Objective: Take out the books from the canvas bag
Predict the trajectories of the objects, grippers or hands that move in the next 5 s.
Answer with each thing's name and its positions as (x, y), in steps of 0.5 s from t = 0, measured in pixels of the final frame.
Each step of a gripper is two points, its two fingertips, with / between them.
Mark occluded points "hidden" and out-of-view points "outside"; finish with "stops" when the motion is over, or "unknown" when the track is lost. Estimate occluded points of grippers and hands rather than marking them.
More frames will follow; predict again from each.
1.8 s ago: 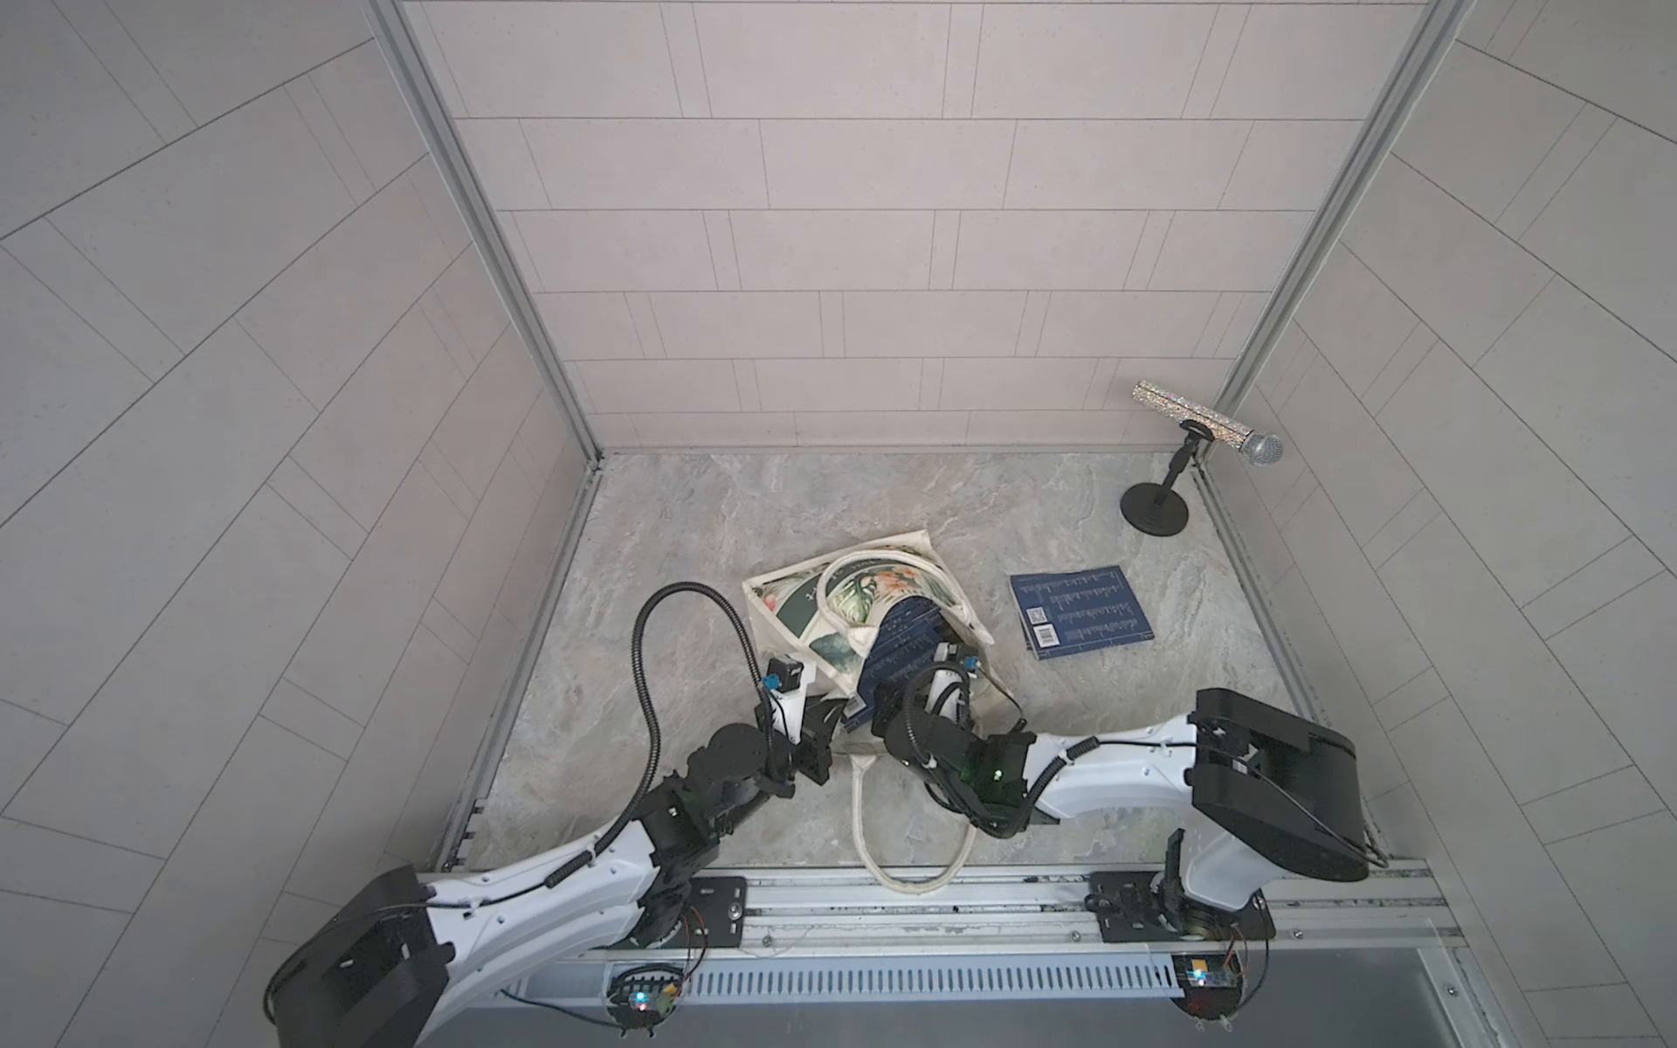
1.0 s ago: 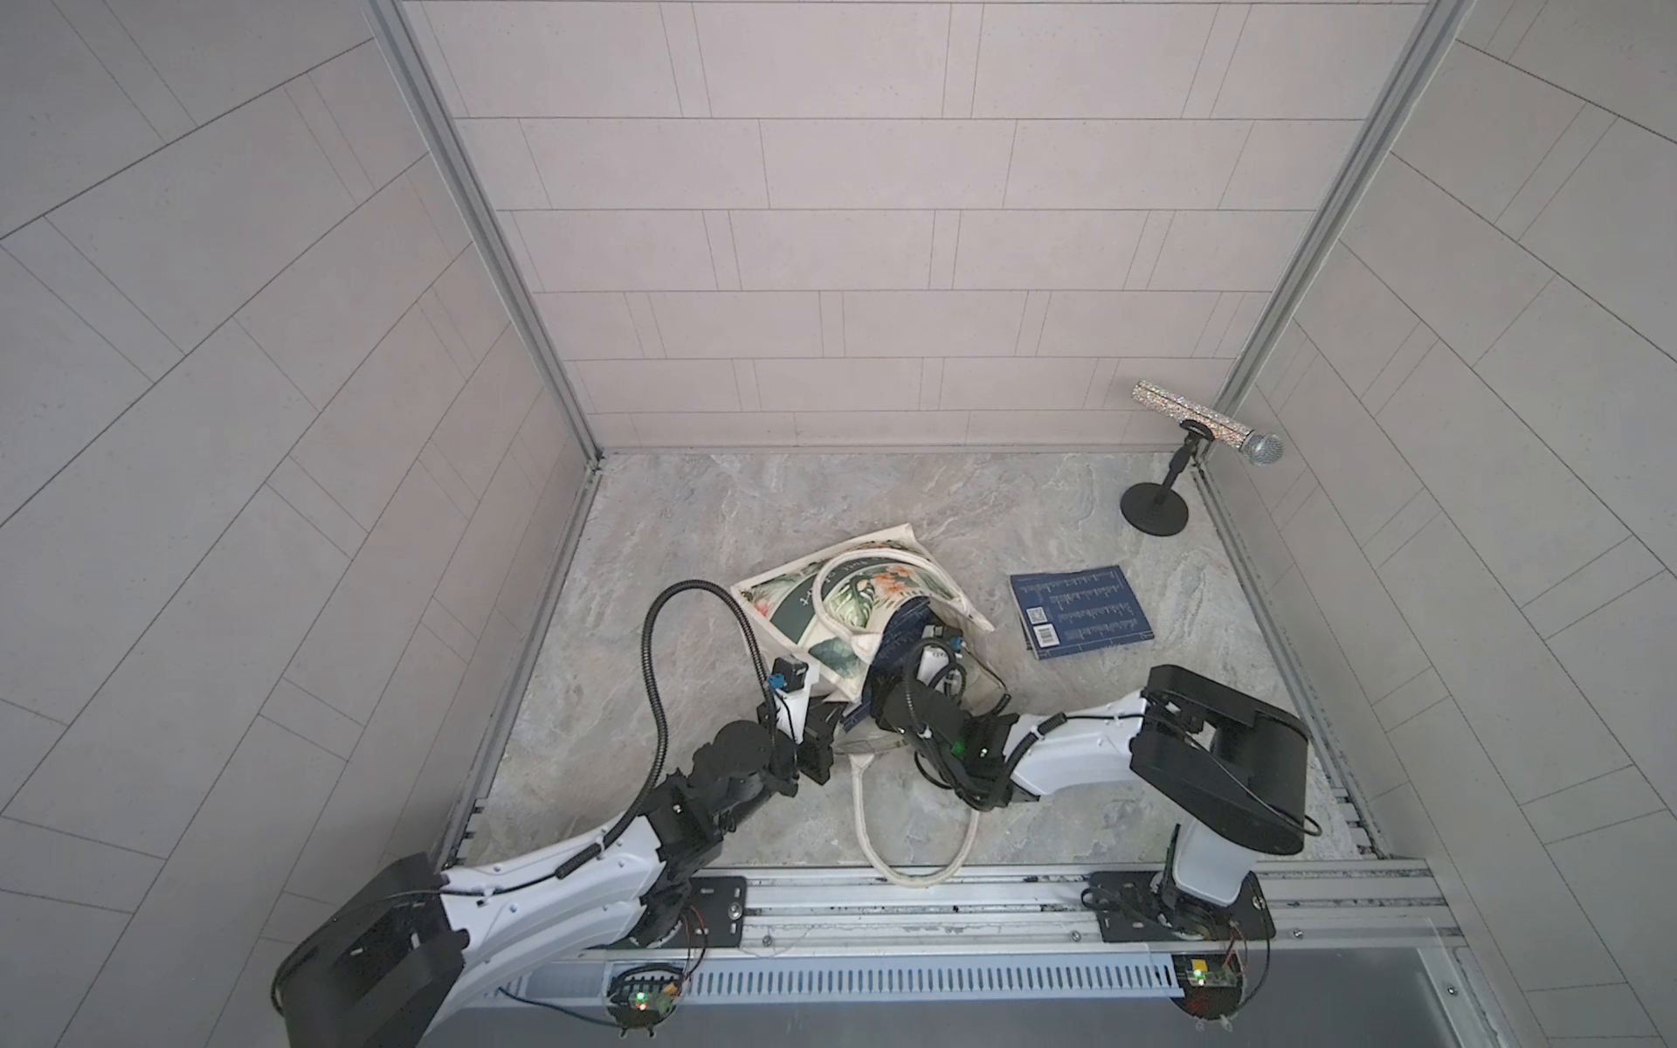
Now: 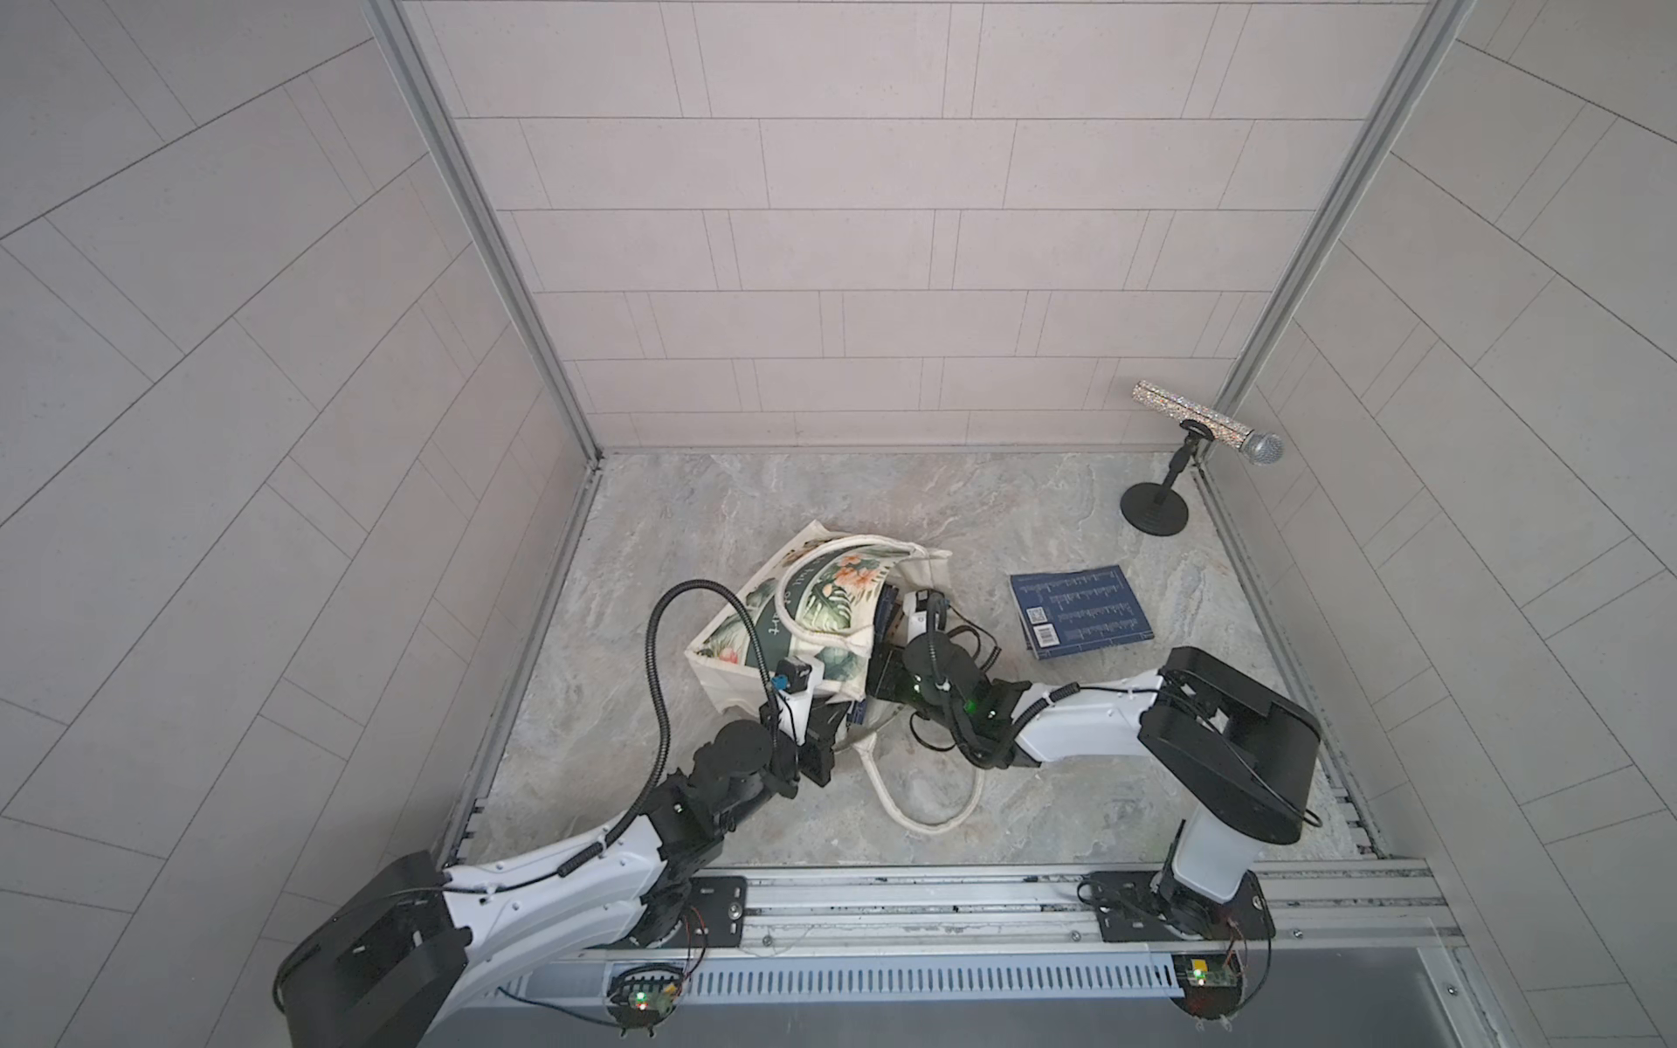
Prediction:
dark blue book: (873, 650) (894, 652) (894, 660) (896, 665) (891, 665) (887, 665) (945, 646) (1027, 620) (1089, 604) stops
right gripper: (870, 671)/(880, 658) (891, 668)/(896, 658) (899, 676)/(904, 665) (903, 679)/(908, 668) (895, 681)/(902, 669) (888, 683)/(895, 670) (947, 671)/(950, 658) (1030, 654)/(1027, 640) (1079, 633)/(1086, 620) stops

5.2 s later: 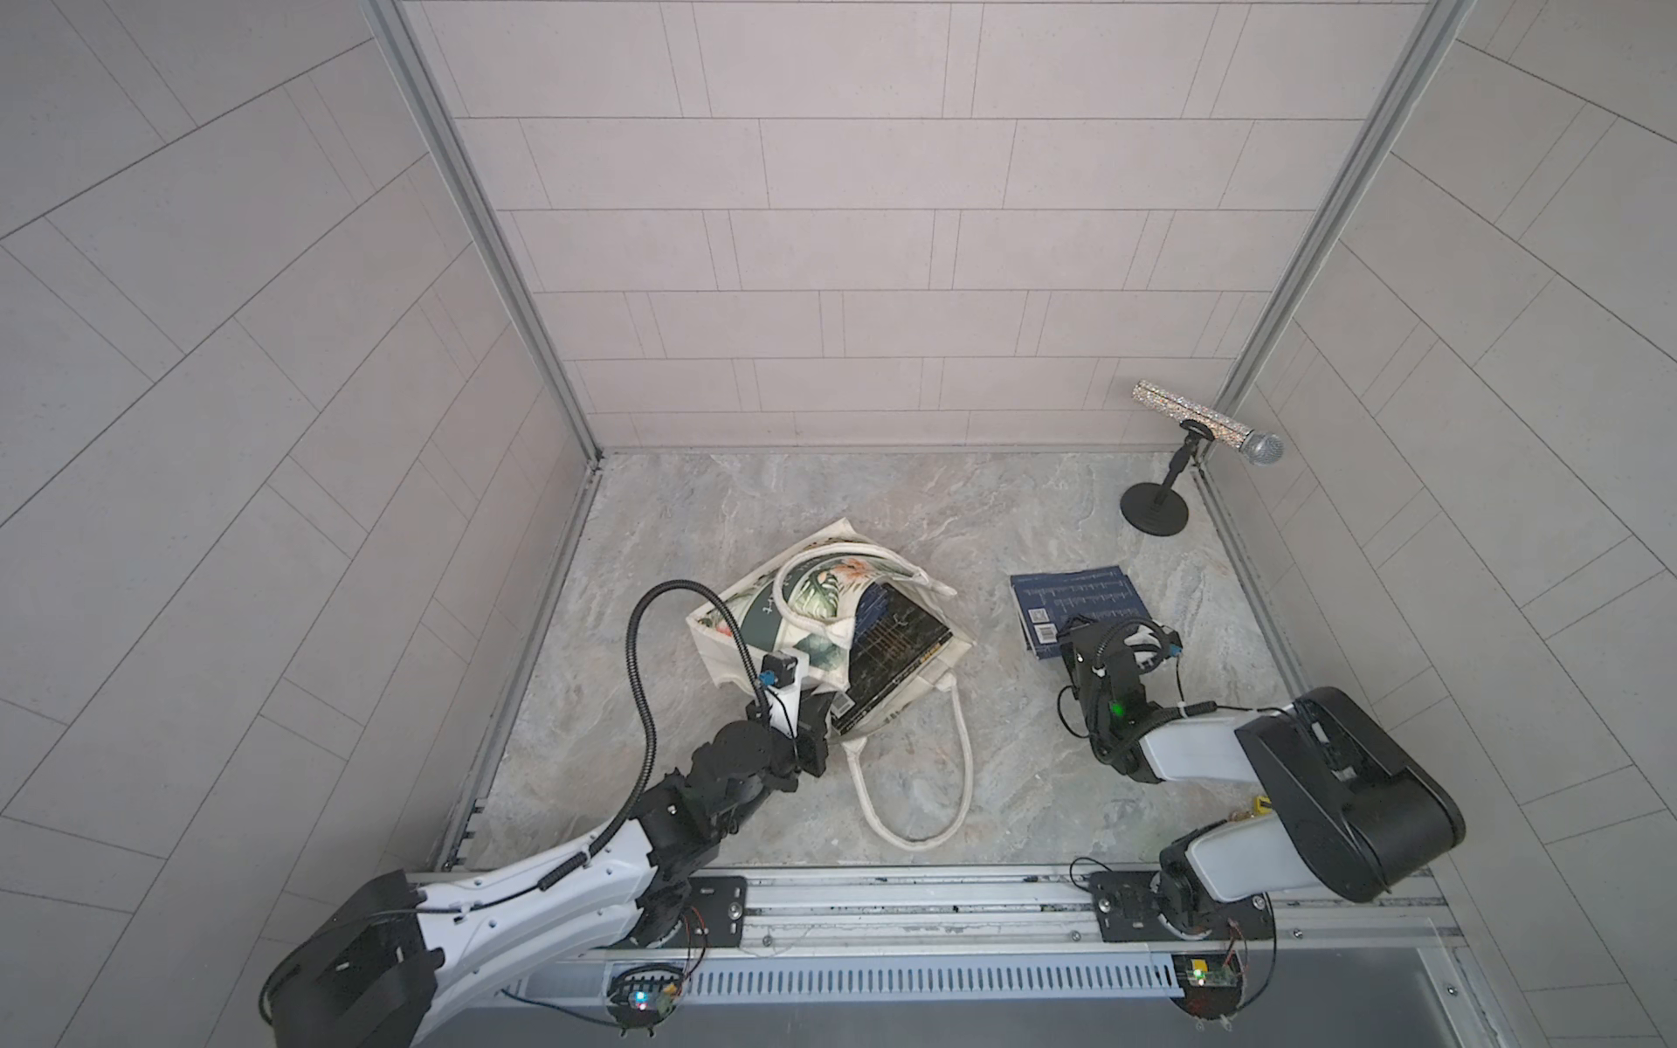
black book with gold text: (880, 652) (880, 652) (880, 652) (880, 652) (881, 653) (883, 656) (884, 658) (881, 660) (884, 654) (891, 643) (928, 624)
right gripper: (1064, 629)/(1077, 618) (1064, 631)/(1080, 618) (1056, 626)/(1077, 613) (1032, 637)/(1053, 608) (948, 707)/(949, 674) (891, 717)/(905, 686) (879, 712)/(894, 685) (875, 695)/(889, 675) (891, 681)/(901, 666) (909, 678)/(914, 664) (948, 671)/(950, 657)

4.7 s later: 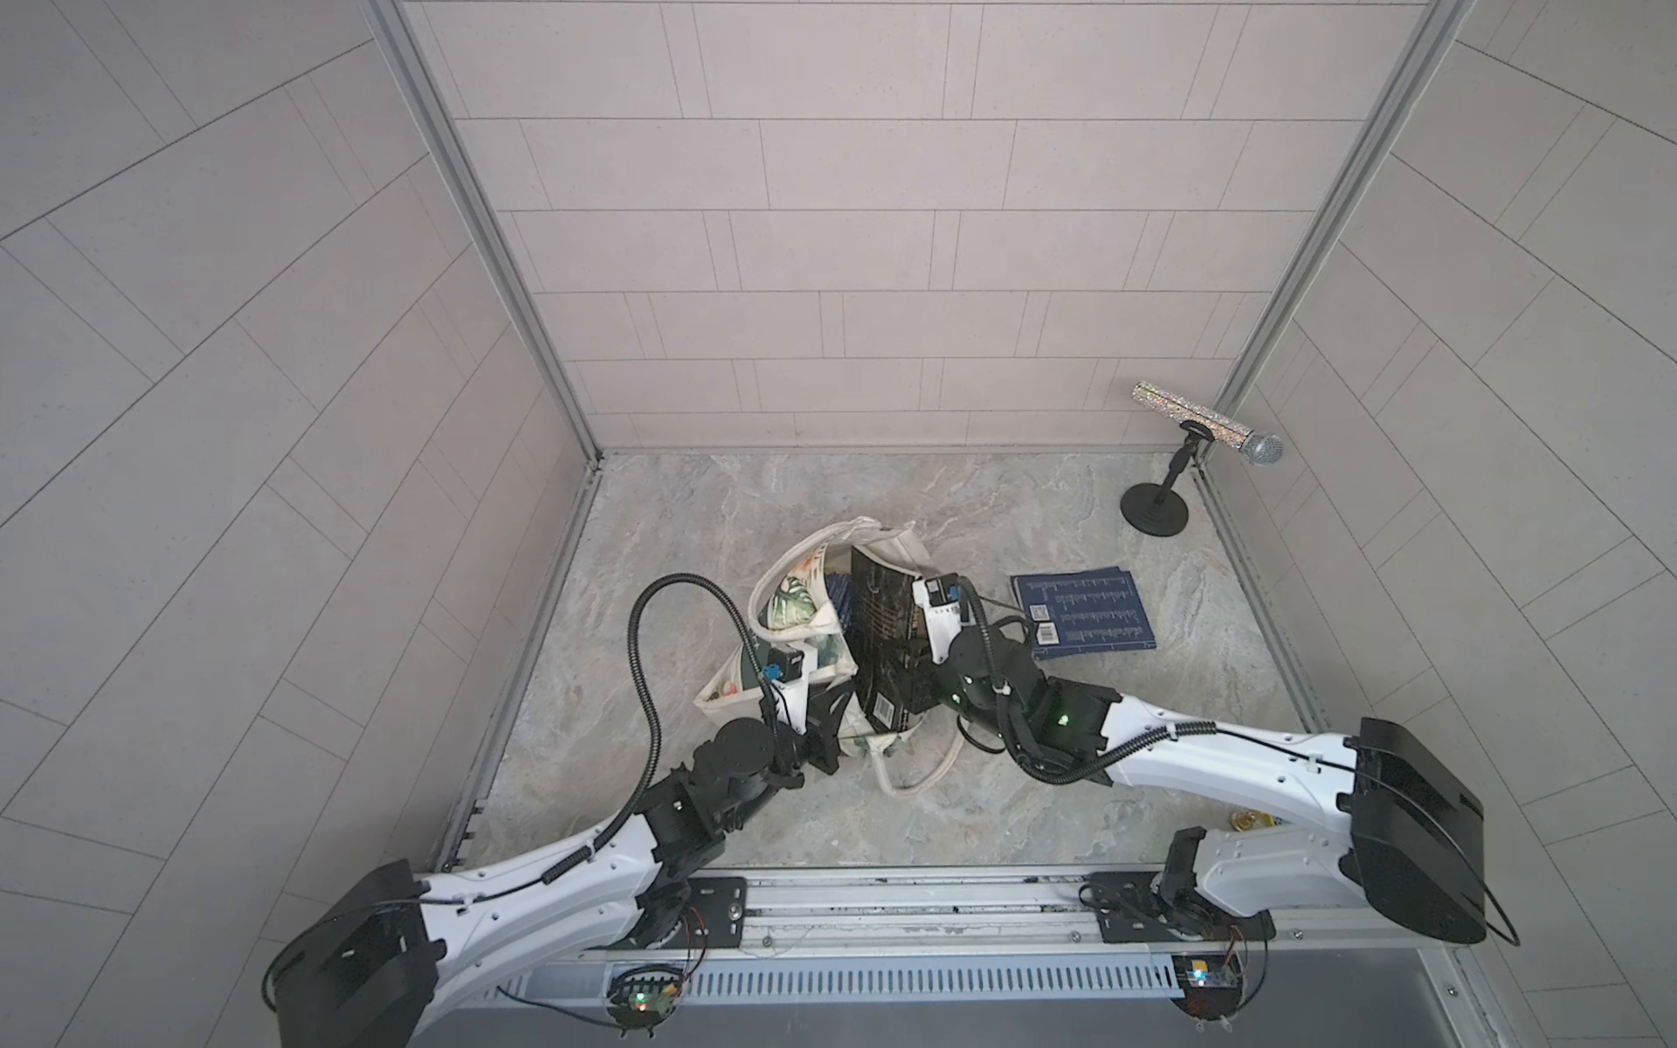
black book with gold text: (894, 639) (952, 615) (1027, 599) (1137, 622) (1125, 651) (1113, 680) (1105, 696) stops
left gripper: (833, 684)/(854, 684) (819, 679)/(837, 679) (806, 676)/(821, 676) (799, 676)/(815, 676) (799, 677)/(815, 677) (799, 678)/(815, 678) (798, 679)/(815, 678) (797, 679)/(814, 677) stops
right gripper: (914, 679)/(917, 665) (970, 665)/(972, 651) (1037, 655)/(1041, 640) (1127, 660)/(1138, 647) (1117, 685)/(1129, 672) (1107, 711)/(1119, 697) (1099, 721)/(1115, 706) (1095, 709)/(1118, 689) (1092, 697)/(1120, 672) (995, 704)/(1011, 674) (860, 712)/(860, 680)

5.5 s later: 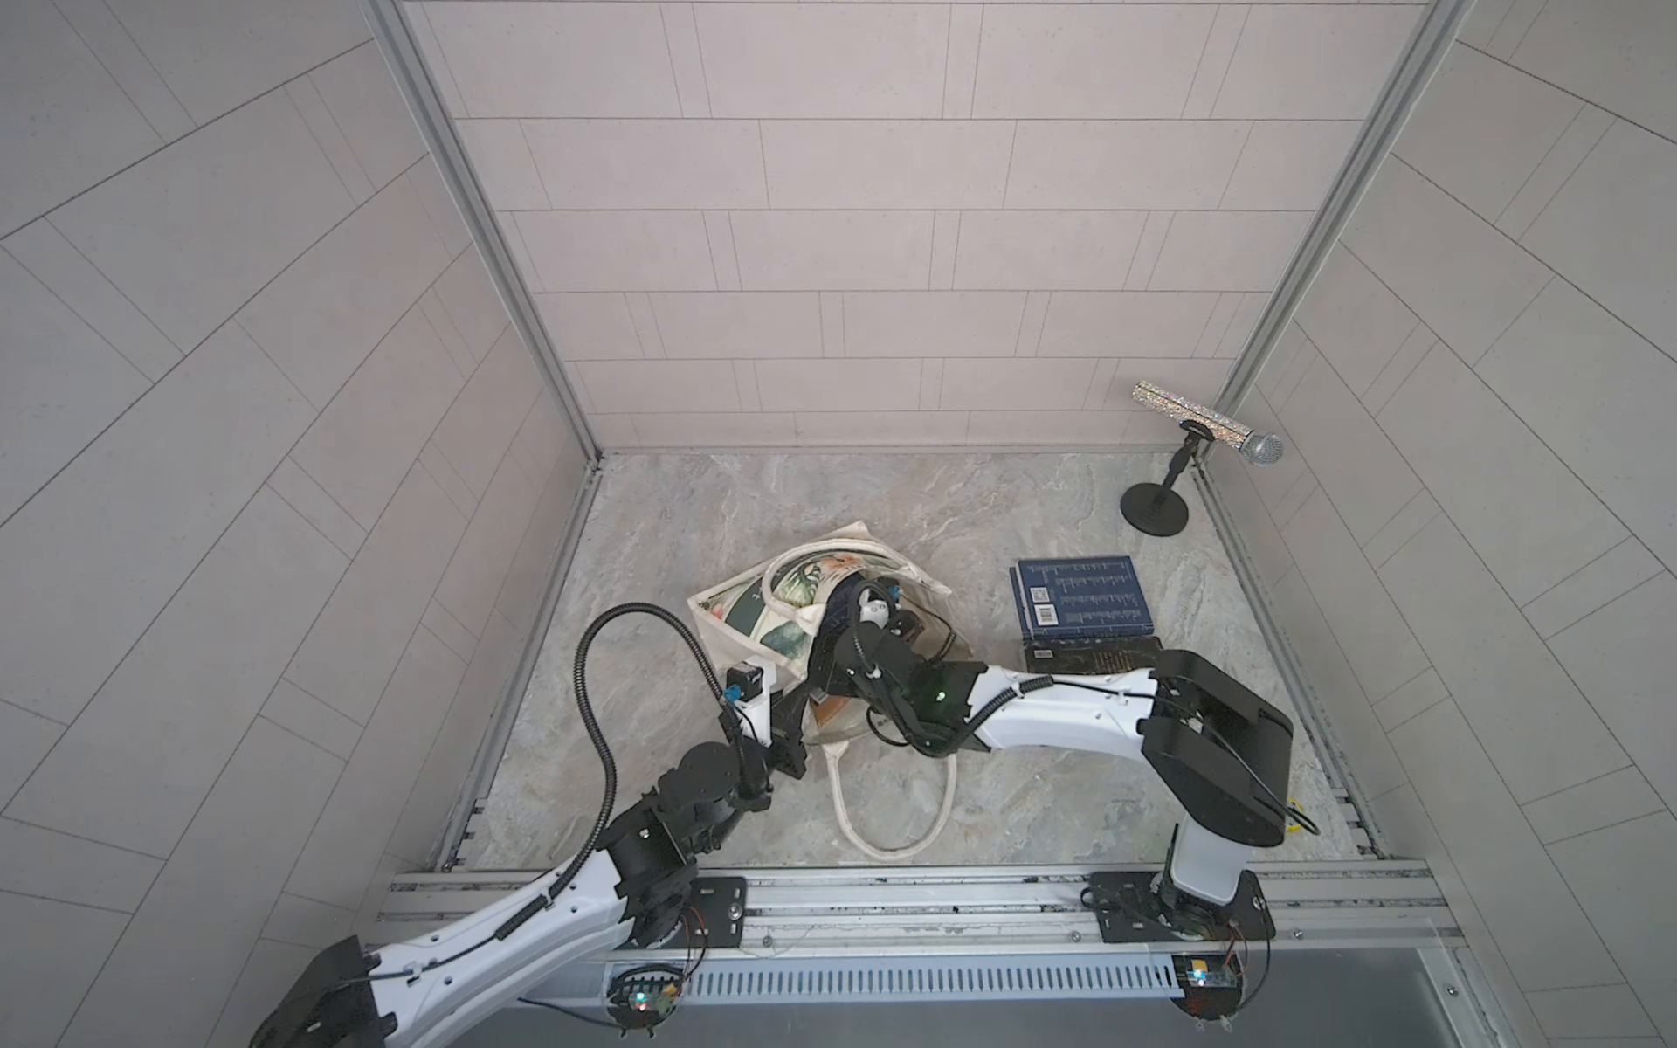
floral canvas tote bag: (828, 626) (827, 622) (825, 617) (825, 613) (841, 621) (859, 631) (863, 639) stops
dark blue book: (841, 629) (843, 629) (844, 629) (845, 629) (853, 630) (867, 639) (873, 654) (916, 641) (1073, 590) (1127, 621) (1115, 662)
left gripper: (789, 689)/(807, 684) (789, 688)/(809, 682) (789, 686)/(810, 680) (790, 684)/(811, 677) (779, 684)/(797, 678) (768, 681)/(783, 676) (764, 676)/(780, 668) stops
right gripper: (825, 671)/(836, 647) (828, 652)/(839, 633) (832, 633)/(842, 618) (835, 625)/(845, 612) (858, 624)/(867, 610) (896, 637)/(901, 624) (887, 652)/(888, 639) (938, 644)/(936, 631) (1093, 610)/(1098, 597) (1142, 645)/(1151, 632) (1129, 686)/(1141, 674)

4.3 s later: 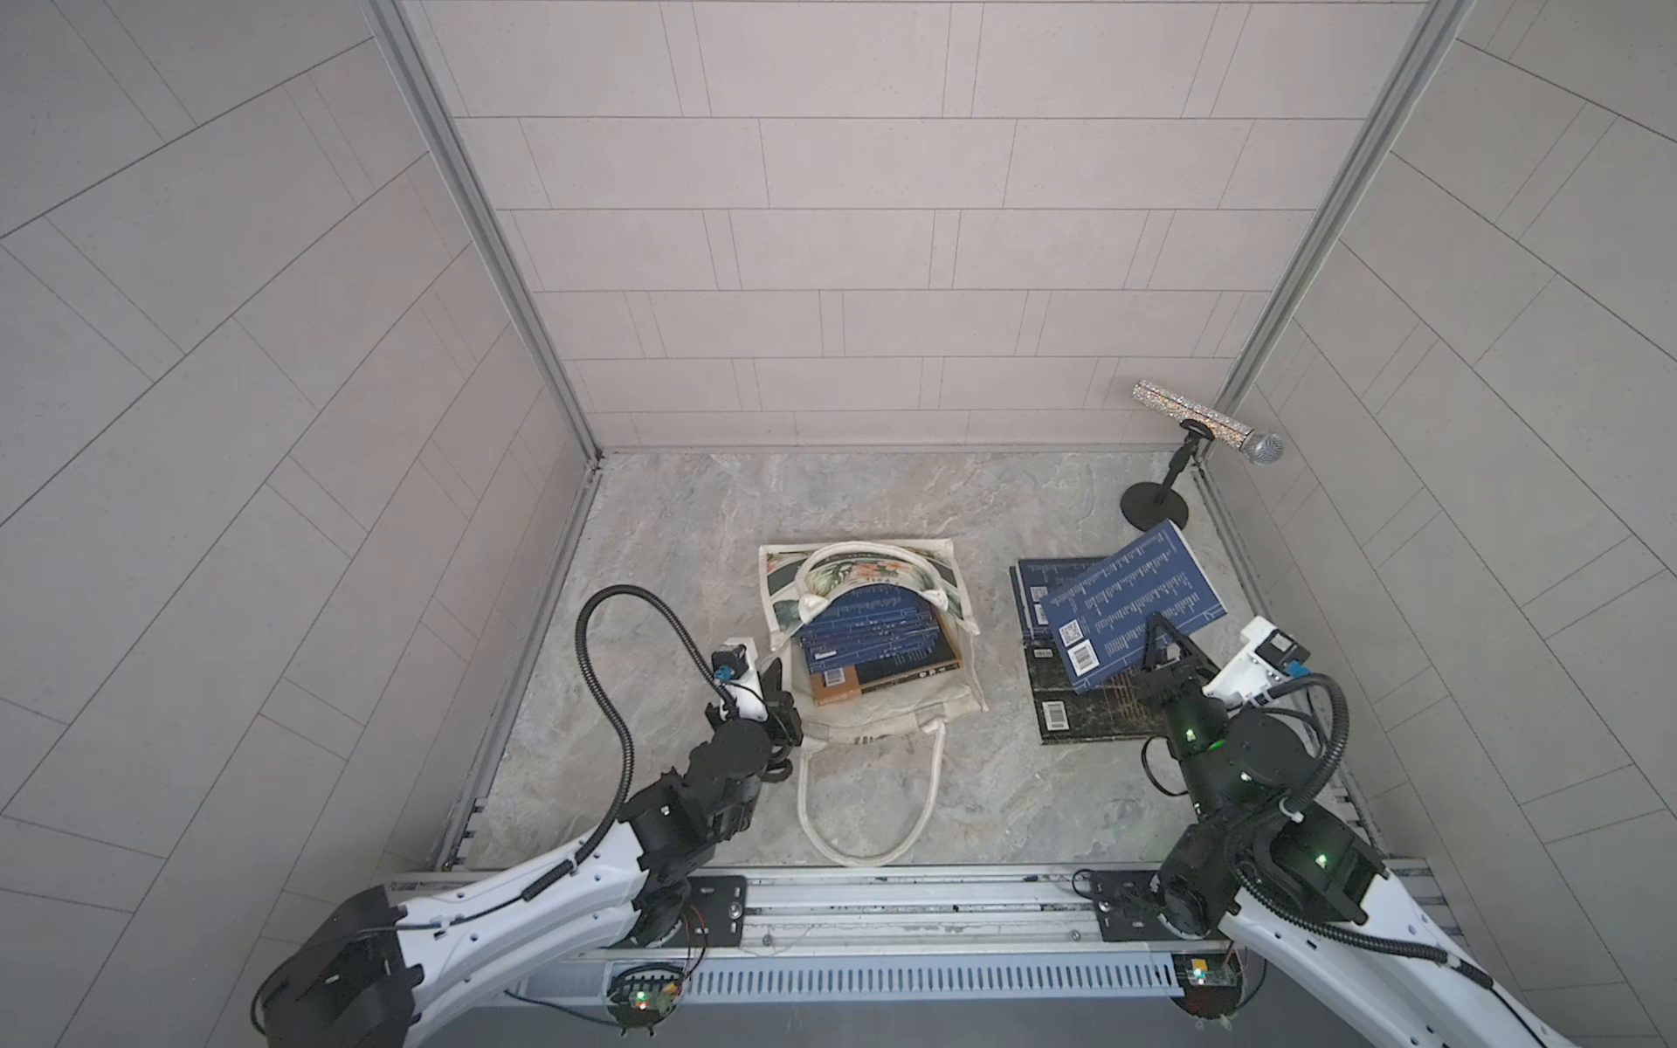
dark blue book: (1132, 605) (1120, 646) (1108, 686) stops
right gripper: (1148, 629)/(1156, 616) (1135, 669)/(1145, 658) (1121, 710)/(1135, 700) (1113, 707)/(1130, 693) (1103, 703)/(1125, 685) (1083, 689)/(1112, 663) (993, 707)/(1012, 676) (857, 747)/(857, 710) (836, 689)/(844, 660) (838, 650)/(852, 629) (845, 640)/(858, 619)

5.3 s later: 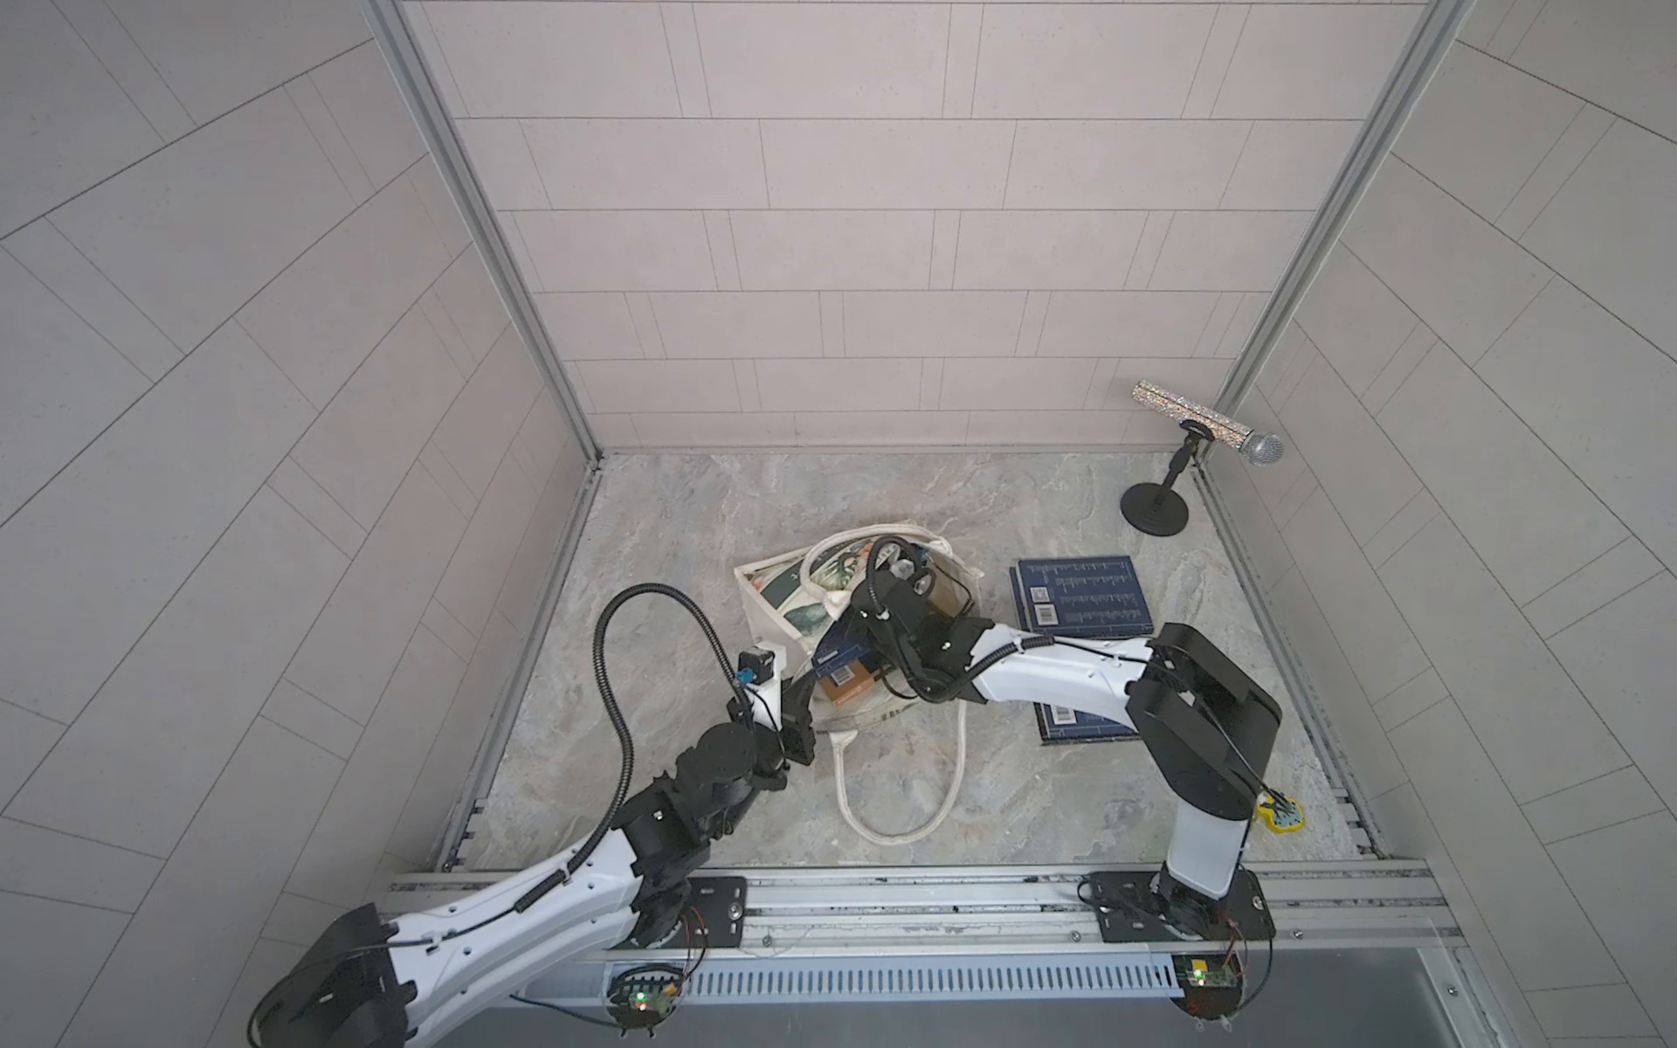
floral canvas tote bag: (857, 626) (857, 626) (857, 629) (854, 639) (846, 621) (838, 621) (840, 624) (832, 627) (818, 629) stops
right gripper: (849, 634)/(862, 613) (854, 637)/(867, 616) (846, 660)/(859, 639) (825, 660)/(841, 637) (841, 645)/(854, 624) (859, 650)/(873, 629) (855, 666)/(868, 645) (854, 675)/(866, 655) (863, 672)/(872, 655) (878, 669)/(885, 655) (905, 665)/(906, 652)

